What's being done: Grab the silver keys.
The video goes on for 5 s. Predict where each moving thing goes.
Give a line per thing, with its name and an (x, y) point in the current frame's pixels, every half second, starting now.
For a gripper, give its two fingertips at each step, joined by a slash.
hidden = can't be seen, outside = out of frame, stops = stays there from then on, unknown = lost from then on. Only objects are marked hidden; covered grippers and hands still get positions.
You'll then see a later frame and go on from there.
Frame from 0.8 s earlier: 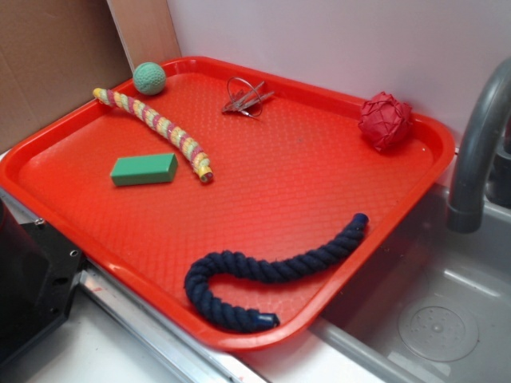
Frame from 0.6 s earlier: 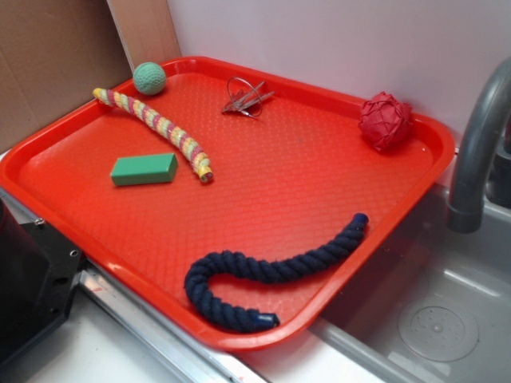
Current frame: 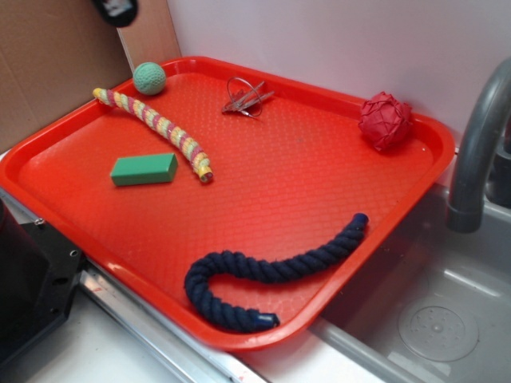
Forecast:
robot's right gripper: outside/(136, 17) (177, 21)/(192, 50) (219, 52)/(229, 83) (234, 65)/(243, 92) (237, 76)/(241, 93) (231, 71)/(234, 103) (228, 54)/(233, 92) (229, 54)/(233, 92) (239, 86)/(239, 124) (248, 94)/(249, 129) (250, 102)/(250, 120)

